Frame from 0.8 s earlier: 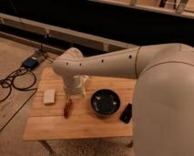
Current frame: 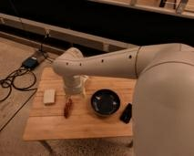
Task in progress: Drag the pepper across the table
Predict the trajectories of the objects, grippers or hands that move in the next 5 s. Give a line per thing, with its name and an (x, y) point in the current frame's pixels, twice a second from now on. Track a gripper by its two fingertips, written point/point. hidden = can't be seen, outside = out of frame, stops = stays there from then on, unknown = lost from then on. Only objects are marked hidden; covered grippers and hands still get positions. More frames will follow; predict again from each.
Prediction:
robot's right gripper: (67, 103)/(86, 101) (67, 103)/(86, 101) (67, 103)/(86, 101) (67, 103)/(86, 101) (67, 103)/(86, 101) (67, 103)/(86, 101) (62, 106)/(80, 102) (58, 109)/(76, 106) (55, 118)/(72, 115) (55, 119)/(72, 117) (56, 116)/(73, 115)

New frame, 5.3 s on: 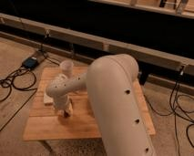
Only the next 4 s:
dark red pepper: (68, 108) (65, 108) (64, 111) (61, 117) (58, 122) (54, 131) (49, 141) (44, 150) hidden
robot's right gripper: (56, 116)/(72, 115) (62, 116)/(68, 116) (64, 119)/(66, 119) (61, 125)/(63, 124) (59, 131)/(62, 130) (55, 139)/(58, 138) (51, 148)/(53, 148) outside outside

